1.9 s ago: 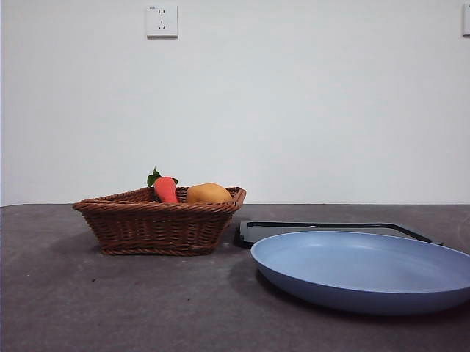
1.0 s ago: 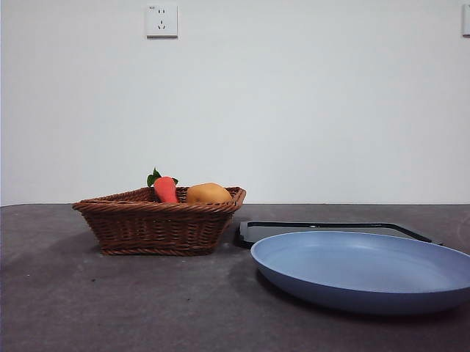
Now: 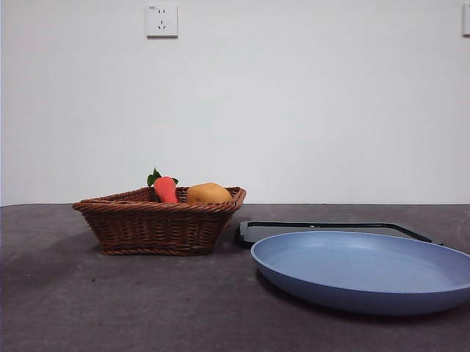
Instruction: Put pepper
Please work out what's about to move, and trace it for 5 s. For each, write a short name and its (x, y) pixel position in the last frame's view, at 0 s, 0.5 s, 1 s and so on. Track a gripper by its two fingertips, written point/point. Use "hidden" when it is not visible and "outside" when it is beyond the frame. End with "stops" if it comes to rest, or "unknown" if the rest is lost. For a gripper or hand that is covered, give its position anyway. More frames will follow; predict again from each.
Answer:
blue plate: (366, 272) (366, 272) (366, 272) (362, 272) (367, 207) (370, 82) (372, 57) (372, 55) (372, 55) (369, 70) (342, 169)
green pepper: hidden hidden hidden hidden hidden hidden hidden hidden hidden (191, 175) (231, 103)
left gripper: outside outside outside outside (33, 57)/(68, 25) (131, 128)/(167, 117) (159, 199)/(193, 196) (163, 221)/(192, 220) (154, 227)/(173, 228) (168, 182)/(186, 185) (211, 118)/(231, 111)
right gripper: outside (448, 167)/(469, 167) (439, 218)/(464, 221) (438, 263)/(452, 269) (446, 193)/(454, 200) (457, 71)/(465, 80) (463, 47)/(469, 57) (464, 45)/(469, 56) (464, 45)/(469, 56) (458, 61)/(464, 71) (417, 161)/(424, 170)

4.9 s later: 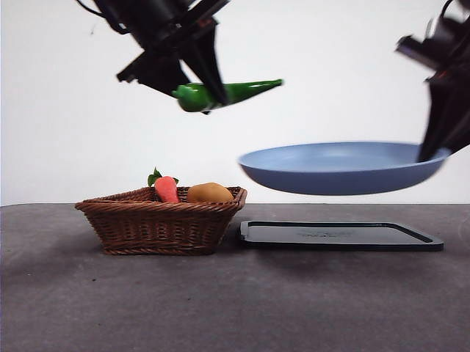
blue plate: (344, 168) (331, 171) (323, 171) (337, 172) (343, 205) (342, 223) stops
green pepper: (224, 95) (260, 133) (292, 161) (313, 161) (328, 197) (328, 215) stops
left gripper: (206, 111)/(225, 103) (229, 146)/(255, 141) (244, 154)/(276, 149) (233, 81)/(262, 65) outside outside outside outside outside outside outside
right gripper: (419, 161)/(427, 169) (408, 162)/(416, 171) (402, 161)/(409, 172) (409, 167)/(415, 177) (405, 203)/(409, 213) (402, 212)/(411, 219) (409, 147)/(431, 158) (429, 16)/(452, 32) outside outside outside

